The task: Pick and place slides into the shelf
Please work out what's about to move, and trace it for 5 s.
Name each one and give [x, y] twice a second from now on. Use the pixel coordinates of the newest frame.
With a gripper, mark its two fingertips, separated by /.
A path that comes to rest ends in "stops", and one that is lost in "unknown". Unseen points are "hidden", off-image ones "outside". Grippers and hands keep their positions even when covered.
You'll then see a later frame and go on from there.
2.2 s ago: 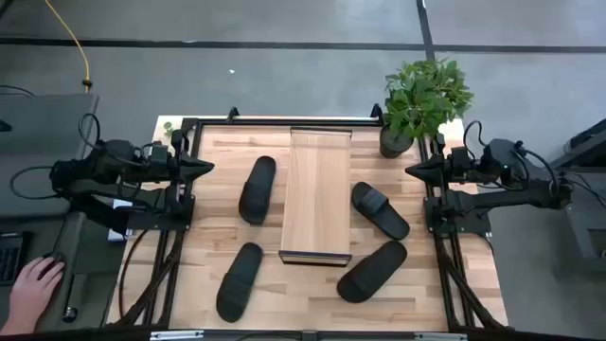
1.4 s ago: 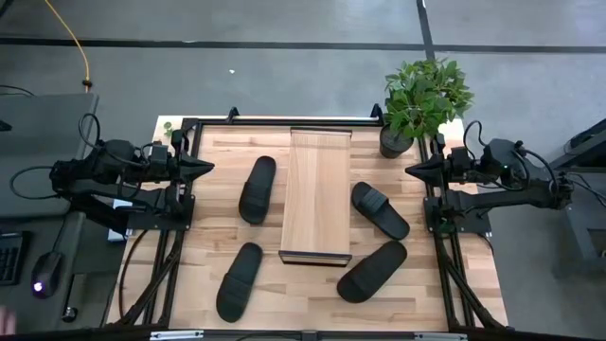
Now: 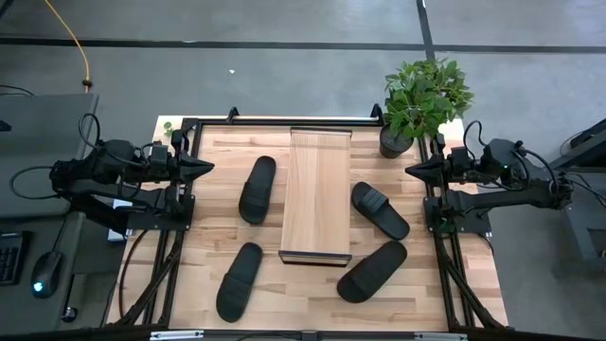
robot's left gripper: [216, 167]/[216, 167] [216, 167]/[216, 167] [216, 167]/[216, 167] [216, 167]/[216, 168] [216, 167]/[216, 167] [216, 166]/[216, 167] [216, 166]/[216, 167] [216, 166]/[216, 167] [222, 170]/[221, 170] [236, 172]/[236, 173] [239, 171]/[239, 172]
robot's right gripper: [403, 171]/[403, 171] [403, 171]/[403, 171] [403, 171]/[403, 171] [403, 171]/[403, 171] [403, 170]/[403, 170] [403, 169]/[403, 169] [404, 168]/[404, 168] [404, 167]/[404, 167] [404, 168]/[404, 168] [403, 169]/[403, 169] [403, 158]/[403, 158]

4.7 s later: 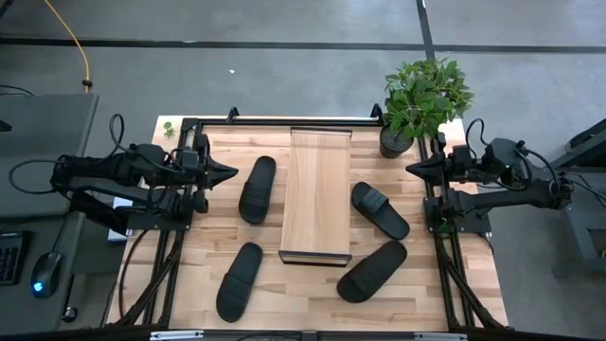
robot's right gripper: [403, 169]/[403, 169] [404, 156]/[404, 156] [405, 152]/[405, 152] [402, 150]/[402, 150] [395, 172]/[395, 172] [391, 177]/[391, 177] [393, 178]/[393, 178] [397, 191]/[397, 191] [395, 202]/[395, 202] [395, 204]/[395, 204] [399, 199]/[399, 199]

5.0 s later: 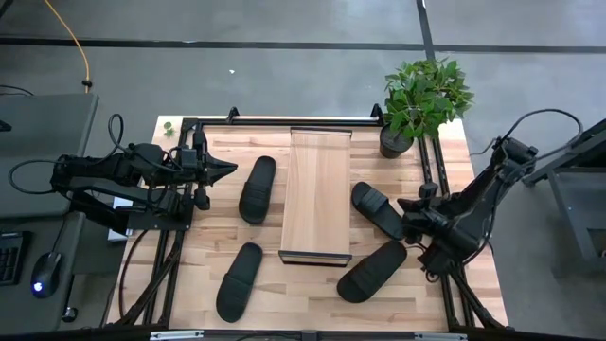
robot's right gripper: [399, 199]/[399, 199] [398, 205]/[399, 202] [397, 206]/[399, 199] [385, 210]/[387, 204] [379, 207]/[381, 200] [378, 203]/[380, 196] [378, 201]/[380, 197] [378, 199]/[378, 199] [383, 192]/[383, 192] [389, 188]/[389, 188] [389, 184]/[389, 184]

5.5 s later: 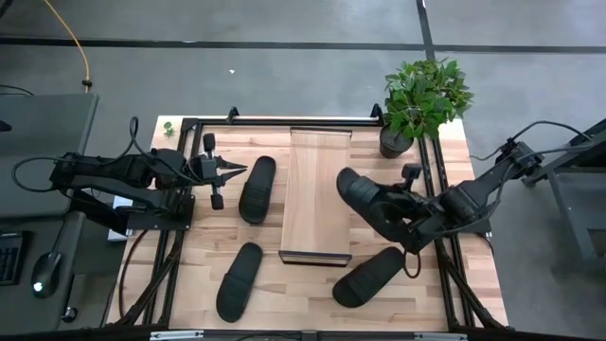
black slide sandal: [372, 204] [364, 206] [350, 208] [339, 210] [332, 216] [324, 222] [320, 225] [317, 228] [318, 230] [318, 229] [318, 223]
robot's right gripper: [375, 187]/[375, 187] [363, 187]/[363, 187] [346, 186]/[346, 186] [333, 193]/[333, 193] [321, 201]/[321, 201] [318, 206]/[318, 206] [316, 210]/[316, 210] [311, 213]/[311, 213] [312, 216]/[312, 216] stops

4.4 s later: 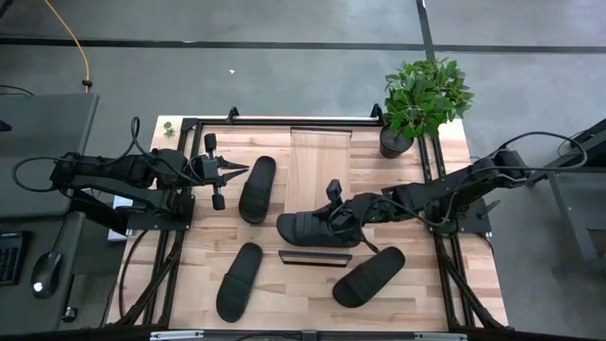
robot's left gripper: [250, 168]/[250, 169] [250, 168]/[250, 169] [250, 168]/[250, 169] [250, 168]/[250, 169] [250, 168]/[250, 169] [250, 168]/[250, 169] [250, 168]/[250, 169] [250, 169]/[250, 170] [249, 170]/[249, 170] [249, 180]/[249, 181] [248, 192]/[248, 193]
robot's right gripper: [313, 216]/[312, 215] [312, 217]/[310, 211] [312, 221]/[310, 214] [309, 221]/[307, 214] [312, 216]/[311, 209] [314, 218]/[312, 211] [319, 221]/[317, 214] [323, 213]/[321, 206] [334, 202]/[333, 194] stops

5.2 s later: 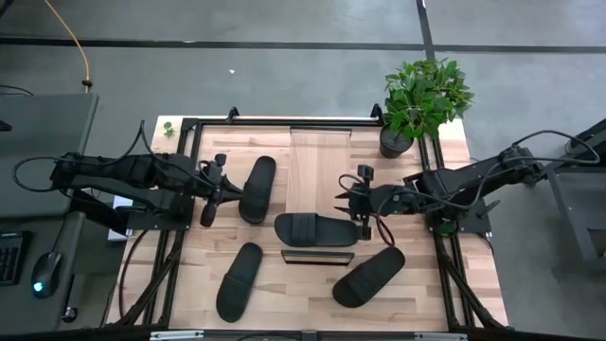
robot's left gripper: [247, 196]/[247, 197] [252, 211]/[252, 211] [240, 231]/[240, 231] [231, 248]/[231, 249] [225, 276]/[224, 276] [230, 273]/[228, 276] [235, 267]/[231, 277] [234, 280]/[230, 288] [233, 284]/[230, 292] [231, 288]/[229, 291] [230, 290]/[230, 290]
robot's right gripper: [335, 208]/[336, 200] [341, 225]/[341, 216] [345, 231]/[344, 223] stops

